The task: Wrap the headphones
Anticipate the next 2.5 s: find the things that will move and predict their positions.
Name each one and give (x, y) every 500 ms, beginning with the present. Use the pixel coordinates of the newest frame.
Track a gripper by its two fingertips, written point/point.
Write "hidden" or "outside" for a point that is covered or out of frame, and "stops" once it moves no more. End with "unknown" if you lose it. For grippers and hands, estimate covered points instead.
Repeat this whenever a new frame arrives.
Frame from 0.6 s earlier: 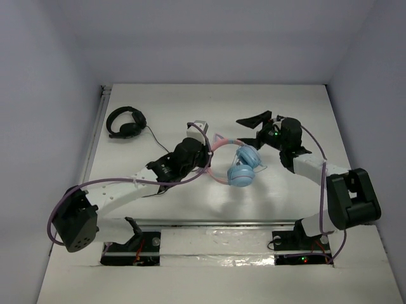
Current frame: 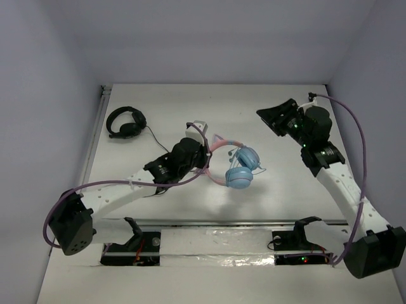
pink and blue cat-ear headphones: (233, 163) (237, 174) (242, 180) (248, 167) (244, 165) (244, 165)
robot's left gripper: (209, 152)/(212, 153) (215, 160)/(218, 161) (222, 168)/(225, 169) (227, 154)/(230, 154) (225, 144)/(239, 147) (186, 113)/(210, 116)
robot's right gripper: (257, 111)/(262, 117) (286, 130)/(286, 130) (286, 145)/(286, 145) (297, 149)/(297, 149) (298, 146)/(306, 148) (336, 142)/(352, 148)

